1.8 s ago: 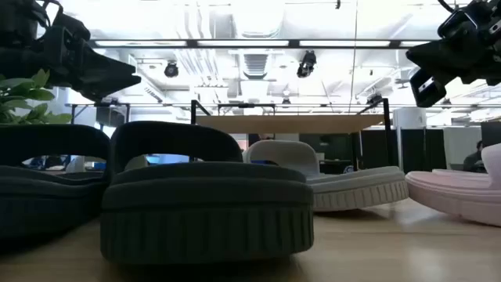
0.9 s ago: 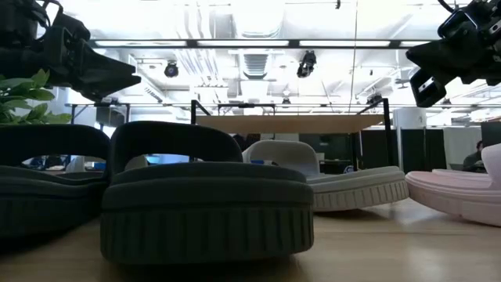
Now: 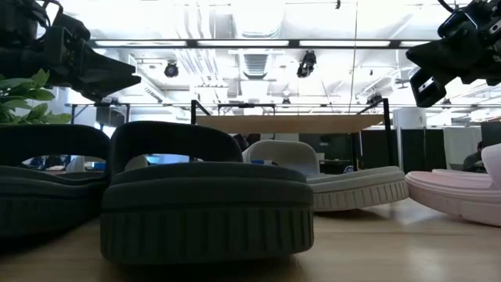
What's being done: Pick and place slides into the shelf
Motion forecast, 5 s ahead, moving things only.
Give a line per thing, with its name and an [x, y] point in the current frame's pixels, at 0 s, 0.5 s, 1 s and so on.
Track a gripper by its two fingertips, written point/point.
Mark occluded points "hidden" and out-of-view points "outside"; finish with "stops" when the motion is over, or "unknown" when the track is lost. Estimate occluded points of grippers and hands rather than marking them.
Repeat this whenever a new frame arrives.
robot's right gripper: [408, 55]/[408, 55] [393, 44]/[393, 44] [387, 42]/[387, 43] outside/[404, 0] [403, 1]/[403, 1] [388, 16]/[387, 16] [372, 5]/[371, 6] [393, 44]/[394, 44] [412, 64]/[412, 65] [463, 68]/[462, 68] [394, 3]/[394, 4]

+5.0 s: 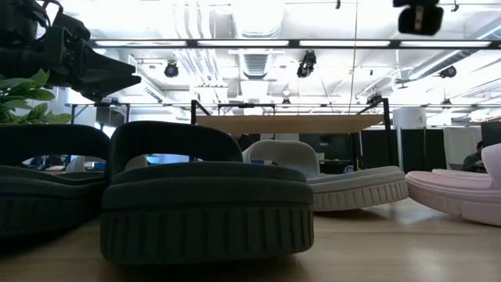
robot's right gripper: [394, 3]/[394, 4] [423, 16]/[423, 16] [425, 32]/[426, 33] outside outside outside outside outside outside outside outside

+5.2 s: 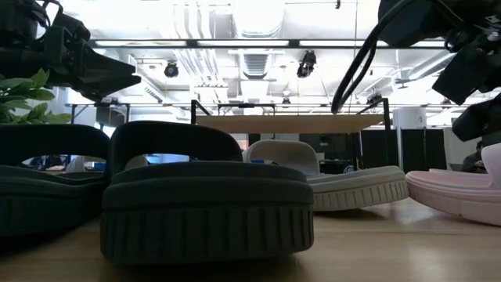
pink slide sandal: [480, 179] [481, 178] [476, 160] [430, 101] [383, 42] [359, 39] [331, 70] [323, 86] [320, 99] [320, 103] [321, 105]
pink slide sandal: [474, 191] [474, 191] [473, 191] [468, 192] [463, 192] stops
white slide sandal: [323, 179] [323, 179] [322, 178] [317, 178] [311, 177] stops
robot's right gripper: outside outside outside outside [361, 18]/[362, 18] [340, 21]/[340, 21] [331, 53]/[331, 54] [321, 79]/[321, 80] [318, 85]/[318, 86] [318, 80]/[318, 92] [314, 77]/[315, 92]

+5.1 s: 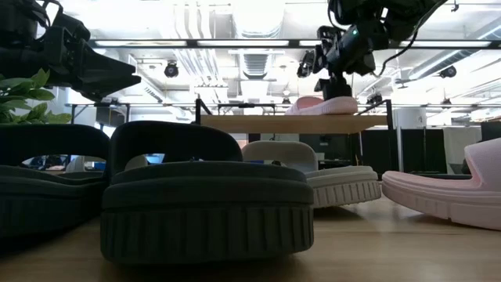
pink slide sandal: [322, 106] [322, 106] [322, 106] [322, 106] [322, 106] [322, 106] [322, 106] [322, 106] [314, 106] [309, 105] [303, 105]
robot's right gripper: [314, 73]/[315, 89] [307, 61]/[313, 77] [293, 47]/[302, 60] [333, 44]/[342, 52] [402, 34]/[402, 44] [373, 60]/[382, 63] [355, 86]/[356, 86] [339, 111]/[339, 111] [327, 121]/[327, 121] [324, 115]/[324, 115] [321, 114]/[321, 114]

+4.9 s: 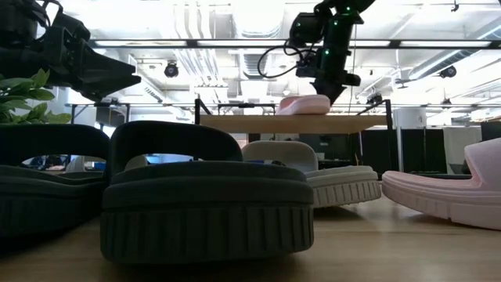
pink slide sandal: [462, 192] [462, 192] [462, 192] [462, 192] [462, 192] [462, 192] [457, 192] [445, 182] [431, 133] [388, 63] [360, 35]
white slide sandal: [310, 177] [310, 177] [310, 177] [310, 177] [310, 177] [310, 177] [308, 176] [296, 175] [292, 174] stops
robot's right gripper: [321, 114]/[321, 114] [340, 95]/[340, 95] [393, 35]/[395, 37] [446, 22]/[482, 45] outside outside outside [487, 168]/outside [424, 92]/[424, 92] [327, 15]/[328, 16] [339, 28]/[339, 28]

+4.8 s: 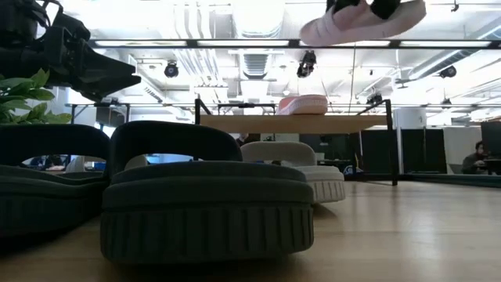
pink slide sandal: [362, 22] [357, 54] [353, 75] [350, 89] [348, 98] [347, 104] stops
robot's right gripper: [329, 13]/[330, 14] [340, 45]/[340, 46] [333, 79]/[334, 79] [330, 91]/[330, 91] [325, 95]/[326, 96] [321, 96]/[329, 101] [322, 93]/[332, 98] [300, 75]/[312, 79] [261, 65]/[266, 68] [255, 101]/[255, 101] [264, 115]/[264, 115]

